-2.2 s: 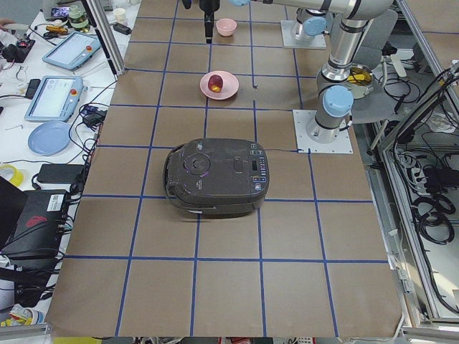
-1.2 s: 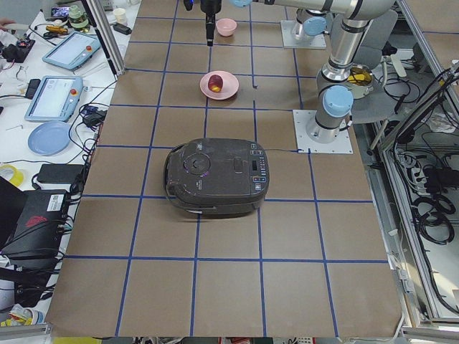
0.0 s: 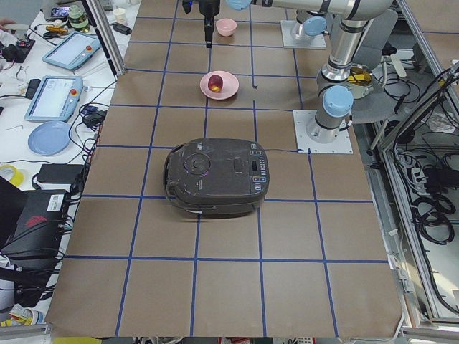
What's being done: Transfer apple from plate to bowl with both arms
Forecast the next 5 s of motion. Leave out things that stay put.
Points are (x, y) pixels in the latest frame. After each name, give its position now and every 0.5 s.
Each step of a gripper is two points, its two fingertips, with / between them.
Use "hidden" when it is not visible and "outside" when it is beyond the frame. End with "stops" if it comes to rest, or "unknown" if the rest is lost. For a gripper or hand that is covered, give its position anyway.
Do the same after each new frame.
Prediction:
red apple: (215, 83) (215, 83) (215, 83) (215, 83) (215, 83) (214, 82) (211, 78) (209, 75) (207, 72) (206, 69) (205, 64)
small pink bowl: (226, 27) (226, 27) (226, 27) hidden hidden (227, 27) hidden hidden hidden (227, 51) (227, 51)
left gripper: (209, 48)/(209, 44) (208, 52)/(208, 48) (210, 62)/(210, 57) (215, 80)/(215, 73) (213, 85)/(213, 77) (211, 87)/(211, 79) (208, 82)/(208, 75) (205, 79)/(206, 72) (203, 76)/(205, 69) (202, 74)/(203, 67) (201, 69)/(202, 62)
right gripper: outside outside outside outside outside (228, 28)/(228, 24) (227, 37)/(227, 33) (226, 42)/(226, 38) stops

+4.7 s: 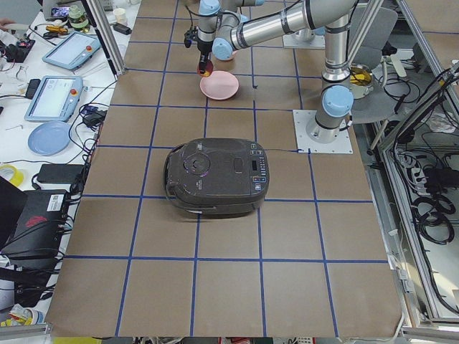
red apple: (205, 68) (205, 61) (205, 53) (207, 48) (214, 47) (220, 45) (226, 45) (231, 47) stops
left gripper: (201, 73)/(202, 66) (201, 66)/(202, 59) (201, 59)/(202, 52) (205, 54)/(205, 47) (211, 52)/(212, 45) (217, 50)/(218, 43) (221, 49)/(222, 42) (221, 49)/(222, 42) (218, 49)/(219, 42) (213, 50)/(214, 44) (208, 52)/(209, 46)
right gripper: (227, 47)/(227, 43) (227, 42)/(227, 38) (227, 37)/(227, 33) outside outside outside outside outside outside outside outside

